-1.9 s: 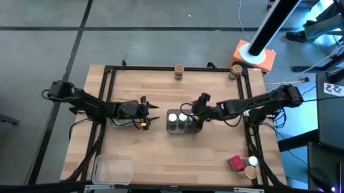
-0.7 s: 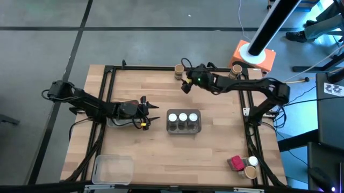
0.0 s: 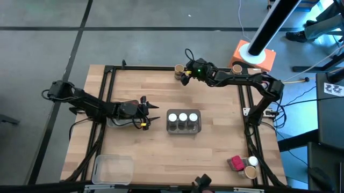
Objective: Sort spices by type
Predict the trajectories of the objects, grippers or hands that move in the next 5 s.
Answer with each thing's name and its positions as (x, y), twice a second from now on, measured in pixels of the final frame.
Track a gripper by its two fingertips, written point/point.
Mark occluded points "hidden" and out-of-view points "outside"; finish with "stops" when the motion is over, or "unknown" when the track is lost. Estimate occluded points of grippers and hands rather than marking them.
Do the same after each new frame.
tan-lidded spice jar: (179, 72) (179, 72) (179, 72) (179, 72) (179, 72) (179, 72) (178, 73) (174, 80) hidden hidden hidden
robot's left gripper: (159, 108)/(160, 117) (159, 108)/(160, 117) (159, 108)/(160, 117) (159, 108)/(160, 117) (159, 108)/(160, 117) (159, 108)/(160, 117) (159, 108)/(160, 117) (159, 108)/(160, 117) (159, 108)/(160, 117) (157, 110)/(158, 119) (149, 114)/(149, 124)
robot's right gripper: (180, 71)/(187, 64) (177, 70)/(186, 61) (174, 69)/(183, 60) (175, 72)/(183, 63) (175, 74)/(184, 65) (175, 75)/(183, 67) (175, 75)/(180, 68) (168, 82)/(173, 74) (163, 104)/(165, 94) (158, 118)/(160, 107) (156, 134)/(156, 122)

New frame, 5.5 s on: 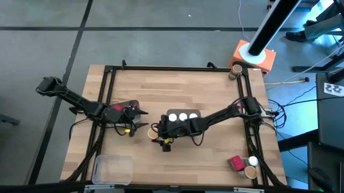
tan-lidded spice jar: (154, 134) (154, 135) (154, 136) (154, 136) (154, 136) (154, 136) (154, 136) (154, 136) (153, 137) (144, 144) (129, 158)
robot's left gripper: (149, 114)/(149, 123) (148, 117)/(148, 126) (147, 119)/(147, 128) (147, 119)/(147, 128) (149, 121)/(148, 131) (157, 128)/(154, 140) (156, 129)/(155, 141) (156, 130)/(154, 142) (156, 132)/(154, 141) (149, 139)/(146, 149) (132, 155)/(127, 166)
robot's right gripper: (152, 141)/(152, 130) (152, 141)/(152, 130) (151, 142)/(151, 129) (161, 143)/(160, 129) (174, 145)/(175, 130) (178, 142)/(180, 127) (179, 144)/(181, 130) (178, 145)/(180, 130) stops

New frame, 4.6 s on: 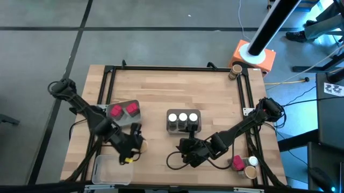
tan-lidded spice jar: (142, 146) (126, 161) stops
robot's left gripper: (145, 142)/(141, 152) (130, 157)/(125, 168) (127, 158)/(123, 169) (129, 158)/(125, 168) (130, 156)/(125, 168) (133, 151)/(128, 165) (146, 140)/(141, 154) (153, 129)/(151, 141) (156, 123)/(154, 135) (157, 121)/(155, 132) (161, 108)/(161, 120)
robot's right gripper: (176, 145)/(179, 130) (176, 145)/(179, 130) (176, 143)/(179, 128) (176, 143)/(179, 129) (175, 143)/(179, 129) (175, 144)/(179, 129) (176, 154)/(177, 139) (184, 127)/(189, 114) (204, 99)/(213, 89) (218, 81)/(227, 72) (228, 70)/(239, 63)

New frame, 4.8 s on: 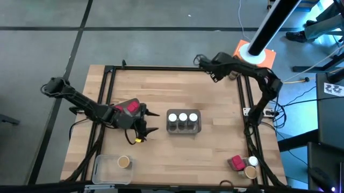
tan-lidded spice jar: (235, 72) (235, 72) (235, 72) (235, 72) (235, 72) (232, 73) (224, 77) (214, 81) (210, 83) stops
robot's left gripper: (160, 115)/(159, 127) (161, 98)/(162, 109) stops
robot's right gripper: (225, 73)/(236, 65) (228, 69)/(240, 63) (226, 70)/(238, 66) (227, 74)/(239, 70) (226, 73)/(238, 69) (223, 75)/(234, 70) (215, 80)/(226, 74) (203, 86)/(213, 79) (208, 83)/(218, 75) (207, 87)/(215, 80) (206, 88)/(215, 81)

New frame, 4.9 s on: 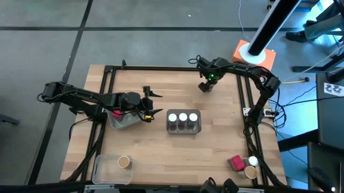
tan-lidded spice jar: (210, 84) (203, 81) (195, 78) (186, 81) (170, 106) (159, 129) (157, 145) (159, 147) (163, 144) stops
robot's left gripper: (163, 97)/(163, 108) (163, 97)/(163, 108) (161, 102)/(161, 113) (151, 107)/(152, 118) (146, 112)/(146, 124) (144, 118)/(144, 130) (145, 117)/(144, 129) (145, 117)/(145, 128) (145, 117)/(145, 128) (148, 123)/(146, 135) (159, 136)/(156, 149)
robot's right gripper: (206, 88)/(215, 81) (207, 87)/(214, 82) (204, 86)/(210, 80) (187, 90)/(192, 82) (170, 108)/(173, 99) (161, 134)/(162, 123) (162, 151)/(161, 140) (163, 150)/(163, 139) (165, 151)/(166, 139) (173, 152)/(173, 138) (182, 146)/(184, 133)

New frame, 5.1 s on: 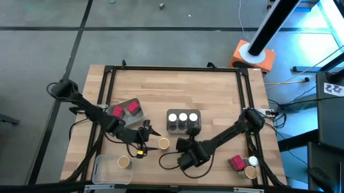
tan-lidded spice jar: (164, 144) (164, 144) (164, 144) (165, 145) (159, 147) (144, 149) (125, 153) (112, 161) (114, 160) stops
robot's left gripper: (161, 136)/(159, 149) (166, 137)/(165, 148) (167, 138)/(165, 150) (169, 140)/(167, 151) (166, 142)/(164, 152) (150, 143)/(147, 154) (127, 148)/(123, 159) (117, 155)/(113, 166) stops
robot's right gripper: (183, 144)/(186, 131) (182, 144)/(186, 132) (181, 144)/(186, 132) (181, 143)/(185, 132) (180, 142)/(184, 131) (179, 142)/(184, 131) (179, 143)/(183, 131) (178, 142)/(183, 130) stops

